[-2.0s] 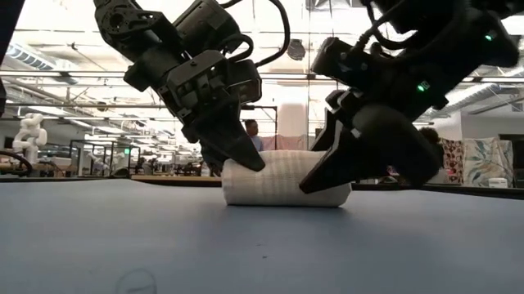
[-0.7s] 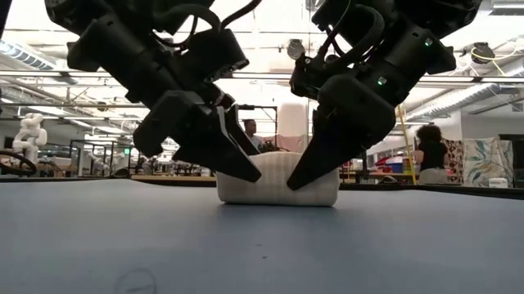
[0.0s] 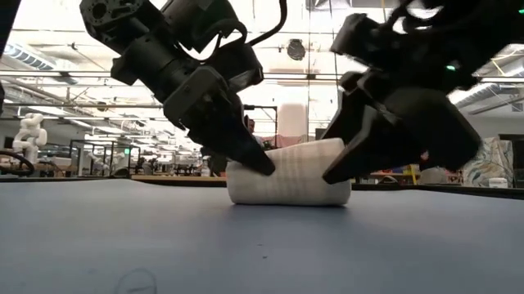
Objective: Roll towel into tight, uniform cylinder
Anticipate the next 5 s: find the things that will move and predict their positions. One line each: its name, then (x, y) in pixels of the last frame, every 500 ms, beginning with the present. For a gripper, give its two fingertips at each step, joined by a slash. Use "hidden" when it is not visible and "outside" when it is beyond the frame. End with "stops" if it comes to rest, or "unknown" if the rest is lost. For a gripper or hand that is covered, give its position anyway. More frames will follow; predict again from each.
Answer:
white striped towel: (290, 175) (291, 175) (290, 177) (288, 177) (287, 177) (288, 178) (294, 176) (300, 175) stops
robot's left gripper: (259, 190)/(256, 191) (258, 192)/(256, 191) (258, 192)/(256, 191) (264, 161)/(262, 159) (266, 127)/(257, 140) (269, 158)/(263, 172) (268, 183)/(266, 183) (266, 186)/(263, 182) (266, 186)/(263, 182) (278, 162)/(277, 163) (268, 124)/(264, 139)
robot's right gripper: (321, 183)/(314, 159) (322, 161)/(316, 133) (318, 183)/(318, 162) (325, 198)/(325, 185) (329, 209)/(328, 198) (329, 211)/(327, 201) (341, 171)/(332, 154) (331, 168)/(330, 141) (323, 192)/(327, 165) (333, 216)/(340, 196) (334, 224)/(342, 204)

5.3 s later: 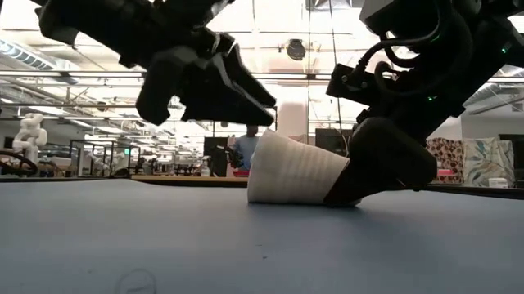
white striped towel: (300, 172) (300, 177) (299, 178) (302, 176) (304, 173) (309, 174) stops
robot's left gripper: (273, 100)/(270, 118) (275, 156)/(271, 170) (259, 173)/(258, 183) (258, 186)/(255, 193) (261, 193)/(256, 192) (261, 193)/(257, 191) (275, 175)/(273, 173) (293, 105)/(288, 109) (297, 150)/(297, 155) (294, 155)/(294, 170) (292, 167)/(292, 182)
robot's right gripper: (334, 225)/(340, 204) (333, 225)/(336, 202) (338, 213)/(329, 189) (329, 209)/(325, 189) (325, 185)/(316, 157) (317, 172)/(312, 148) (334, 198)/(337, 179) (338, 204)/(341, 186) (338, 210)/(339, 190) (334, 213)/(336, 194) (335, 214)/(336, 195)

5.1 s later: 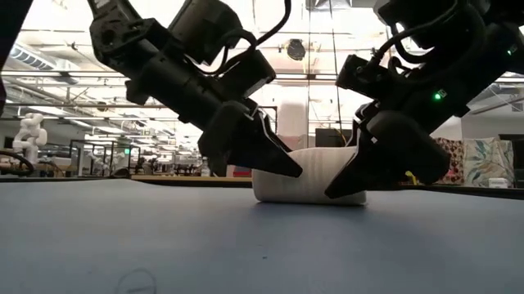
white striped towel: (309, 176) (316, 175) (323, 175) (314, 173) (291, 171) (291, 171) (291, 172) (288, 172) (295, 171) (306, 170) (309, 169)
robot's left gripper: (293, 171)/(292, 183) (300, 174)/(296, 175) (306, 169)/(305, 168) (274, 129)/(271, 129) (230, 114)/(222, 111) (250, 137)/(249, 152) (268, 128)/(265, 163) (274, 143)/(269, 174) (272, 179)/(262, 202) (271, 201)/(264, 205) (272, 204)/(264, 202)
robot's right gripper: (335, 213)/(335, 194) (335, 197)/(333, 171) (350, 200)/(356, 187) (350, 208)/(355, 200) (322, 199)/(317, 189) (328, 202)/(328, 198) (327, 205)/(321, 199) (327, 207)/(320, 200) (329, 208)/(321, 201) (350, 158)/(336, 135) (342, 158)/(334, 135)

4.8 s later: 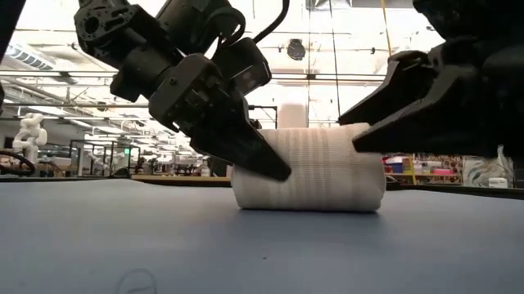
robot's left gripper: (272, 203)/(264, 202) (272, 204)/(264, 202) (279, 177)/(275, 178) (284, 106)/(276, 109) (293, 153)/(290, 168) (292, 170)/(289, 180) (295, 177)/(291, 180) (302, 165)/(298, 169) (297, 138)/(288, 144) (296, 169)/(286, 182) (289, 183)/(275, 191)
robot's right gripper: (347, 149)/(336, 128) (332, 170)/(330, 156) (341, 184)/(340, 176) (345, 190)/(344, 182) (347, 194)/(347, 186) (350, 185)/(343, 164) (340, 173)/(337, 146) (333, 202)/(343, 177) (334, 202)/(345, 181) (331, 200)/(343, 179) (330, 190)/(337, 162)

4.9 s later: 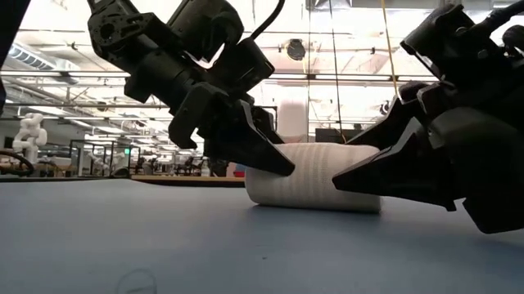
white striped towel: (314, 177) (315, 175) (317, 174) (317, 174) (317, 174) (317, 174) (313, 168) (311, 163) (314, 162) (318, 162) (321, 163)
robot's left gripper: (290, 183)/(276, 191) (297, 171)/(288, 175) (290, 140)/(280, 146) (291, 143)/(278, 153) (290, 81)/(276, 91) (288, 133)/(265, 144) (293, 179)/(273, 200) (288, 192)/(274, 207) (291, 190)/(279, 202) (290, 186)/(276, 198) (290, 185)/(279, 197)
robot's right gripper: (332, 190)/(339, 162) (327, 202)/(342, 183) (330, 207)/(347, 191) (332, 206)/(346, 193) (334, 210)/(347, 195) (337, 214)/(349, 197) (337, 221)/(349, 203) (331, 229)/(342, 213) (340, 231)/(351, 211) (386, 221)/(385, 202) (399, 161)/(403, 156)

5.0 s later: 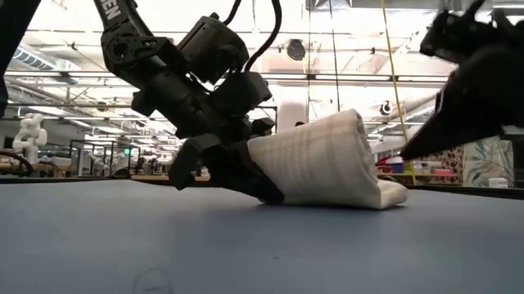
white striped towel: (321, 163) (285, 153) (253, 155) (259, 160) (267, 159) (275, 158) (277, 162) (282, 163) (290, 157) (290, 159) (290, 162)
robot's left gripper: (290, 185)/(279, 197) (263, 151)/(260, 161) (230, 150)/(233, 156) (231, 166)/(233, 172) (243, 166)/(243, 174) (249, 164)/(250, 170) (248, 182)/(245, 189) (254, 177)/(252, 183) (262, 168)/(260, 175) (258, 175)/(254, 179) (256, 192)/(251, 198)
robot's right gripper: (399, 161)/(403, 156) (377, 146)/(386, 142) (334, 173)/(347, 168) (283, 191)/(293, 188) (306, 208)/(314, 202) (307, 181)/(312, 176) (320, 204)/(326, 200) (327, 157)/(325, 162) (303, 190)/(307, 189) (309, 210)/(314, 208) (324, 221)/(328, 218)

